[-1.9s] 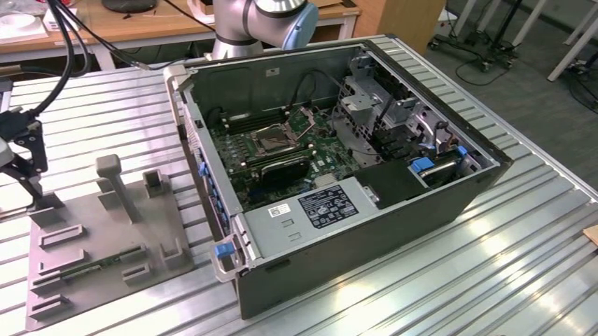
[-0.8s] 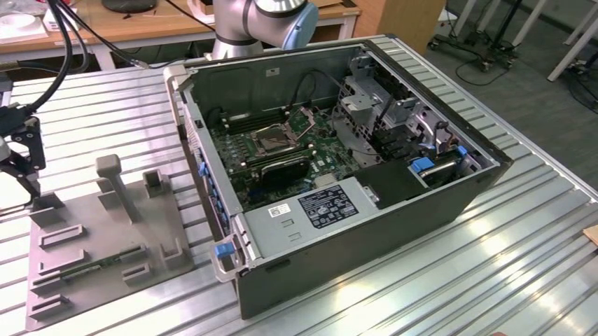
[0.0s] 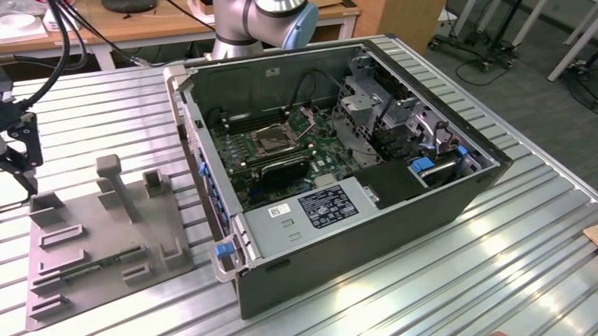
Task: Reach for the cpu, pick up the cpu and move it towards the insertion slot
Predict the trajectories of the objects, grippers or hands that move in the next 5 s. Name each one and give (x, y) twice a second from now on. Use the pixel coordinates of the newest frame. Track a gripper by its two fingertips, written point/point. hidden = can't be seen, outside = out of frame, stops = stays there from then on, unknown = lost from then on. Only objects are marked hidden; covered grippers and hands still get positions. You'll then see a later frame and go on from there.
square silver CPU: (7, 196) (1, 190) (0, 186) (0, 181) (0, 178) (0, 175) stops
black two-finger gripper: (0, 207)/(36, 193) (0, 201)/(30, 187) (0, 196)/(26, 182) (0, 191)/(21, 177) (0, 188)/(18, 174) (0, 185)/(15, 171) (0, 183)/(14, 169) stops

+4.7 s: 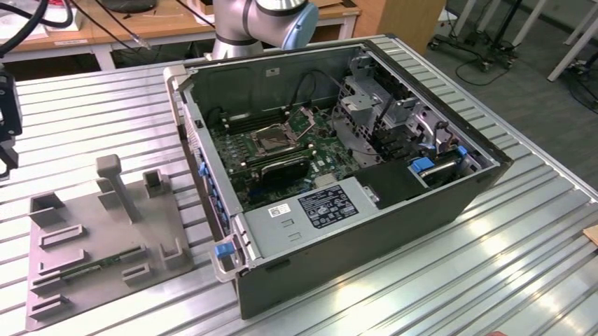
black two-finger gripper: (0, 181)/(16, 167) (0, 181)/(19, 167) (0, 180)/(21, 166) (0, 180)/(22, 166) (0, 180)/(23, 166) (0, 180)/(24, 166) (0, 179)/(26, 165) (0, 179)/(27, 165) (0, 179)/(29, 165) (0, 178)/(32, 164) (0, 177)/(36, 163)

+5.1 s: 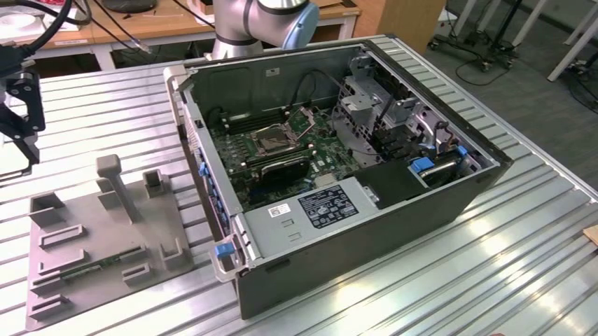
square silver CPU: (5, 166) (9, 165) (13, 164) (17, 163) (17, 163) (19, 163) (21, 162) (22, 162) (23, 162) (25, 161) (31, 160)
black two-finger gripper: (0, 176)/(36, 162) (0, 175)/(42, 161) (0, 174)/(46, 160) (0, 174)/(50, 160) (0, 174)/(50, 160) (0, 173)/(51, 159) (1, 173)/(53, 159) (2, 173)/(55, 159) (4, 172)/(56, 158) (5, 172)/(57, 158) (9, 170)/(63, 157)

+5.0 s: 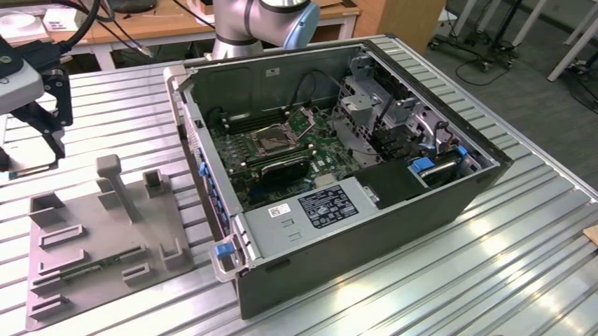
square silver CPU: (31, 160) (42, 158) (52, 155) (60, 153) (60, 153) (62, 153) (64, 152) (72, 150) (77, 149) (83, 148) (89, 147)
black two-finger gripper: (9, 170)/(63, 157) (19, 167)/(73, 154) (28, 165)/(81, 152) (37, 163)/(89, 150) (37, 163)/(89, 150) (39, 163)/(90, 150) (42, 162)/(93, 149) (50, 161)/(99, 148) (56, 159)/(104, 147) (61, 158)/(110, 146) (67, 157)/(115, 146)

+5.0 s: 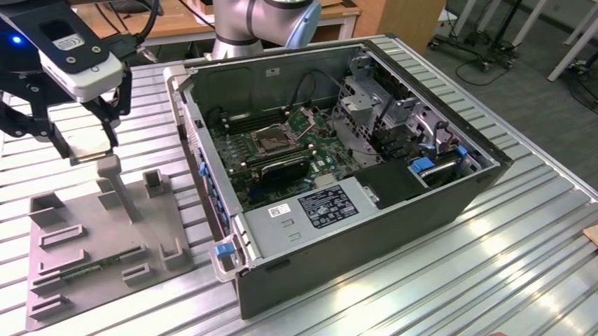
square silver CPU: (89, 147) (91, 146) (93, 146) (95, 145) (97, 145) (102, 144) (110, 142) (117, 140) (124, 139) (131, 137) (138, 135)
black two-finger gripper: (67, 157)/(115, 146) (69, 156)/(117, 145) (72, 156)/(119, 144) (74, 155)/(121, 144) (76, 154)/(123, 143) (81, 153)/(127, 142) (88, 152)/(134, 140) (96, 150)/(141, 139) (103, 149)/(148, 137) (111, 147)/(155, 136) (119, 146)/(162, 134)

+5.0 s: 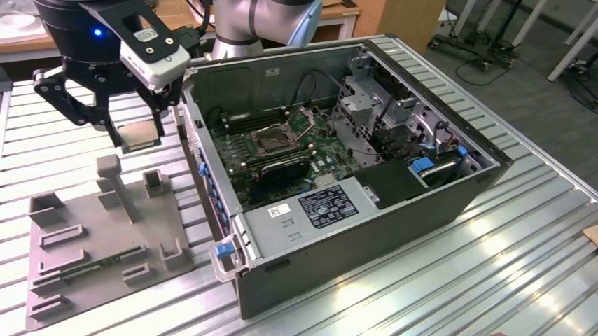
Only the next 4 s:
square silver CPU: (138, 135) (144, 134) (149, 133) (154, 132) (157, 131) (161, 130) (163, 130) stops
black two-finger gripper: (119, 146)/(162, 134) (124, 144)/(167, 133) (129, 143)/(172, 132) (135, 142)/(177, 131) (139, 141)/(180, 130) (142, 141)/(183, 129) (145, 140)/(186, 129) stops

